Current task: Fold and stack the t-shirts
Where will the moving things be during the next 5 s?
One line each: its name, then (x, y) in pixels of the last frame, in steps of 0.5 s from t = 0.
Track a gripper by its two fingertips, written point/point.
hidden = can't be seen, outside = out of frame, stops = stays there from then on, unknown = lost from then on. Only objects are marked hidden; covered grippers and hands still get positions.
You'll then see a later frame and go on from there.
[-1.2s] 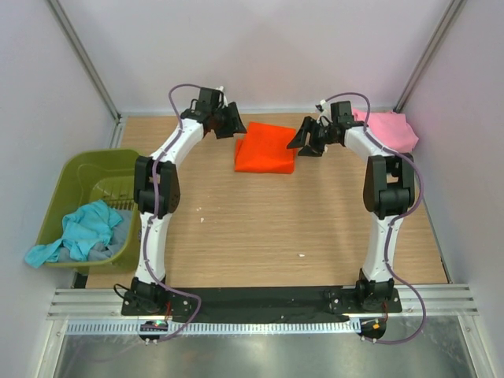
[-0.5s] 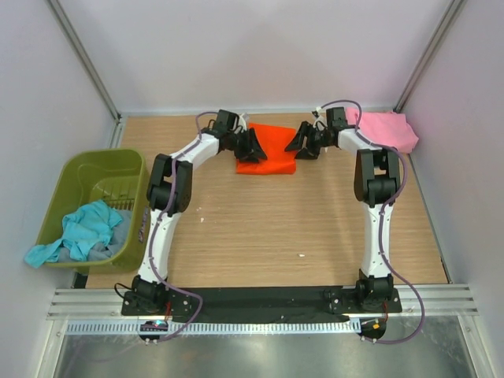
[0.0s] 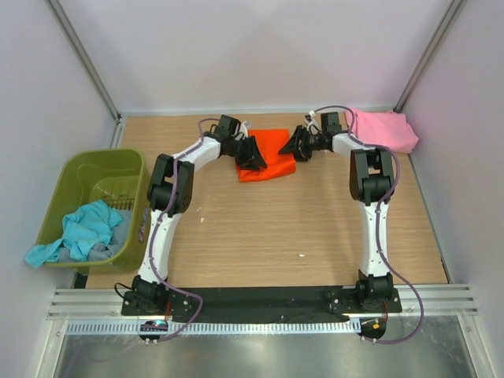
orange t-shirt: (265, 155) (275, 151) (326, 137) (356, 126) (367, 125) (376, 126) (377, 127) (377, 128) (378, 129) (381, 130) (386, 131)
robot's left gripper: (259, 169)/(265, 166) (250, 161)/(261, 159) (209, 126)/(223, 125) (211, 145)/(226, 144) (215, 146)/(230, 146) (216, 146)/(232, 146) (216, 150)/(232, 149) (215, 156)/(230, 156) stops
robot's right gripper: (278, 154)/(284, 159) (285, 151)/(285, 151) (331, 119)/(332, 119) (369, 113)/(369, 113) (383, 112)/(384, 111) (386, 111)/(412, 104) (362, 102)/(384, 106) (335, 133)/(351, 138) (327, 138)/(343, 141) (334, 147)/(353, 150) (350, 147)/(370, 152)

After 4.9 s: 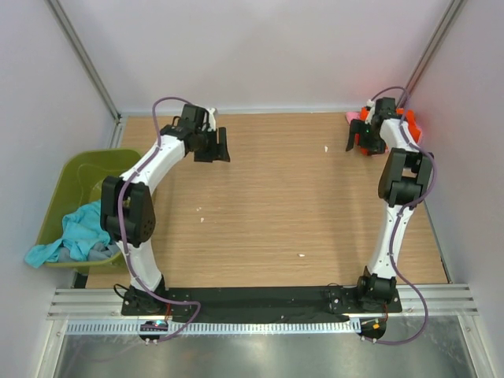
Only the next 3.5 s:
robot's left gripper: (214, 161)/(229, 160) (219, 160)/(234, 158) (219, 159)/(234, 159) (167, 98)/(197, 96) (172, 111)/(200, 107) (180, 121)/(209, 124) (186, 118)/(215, 121) (191, 118)/(220, 120)
robot's right gripper: (347, 150)/(368, 154) (342, 119)/(362, 123) (354, 113)/(375, 117) (310, 82)/(338, 79) (333, 98)/(361, 96) (346, 100)/(370, 107) (336, 112)/(361, 119) (337, 119)/(362, 126)

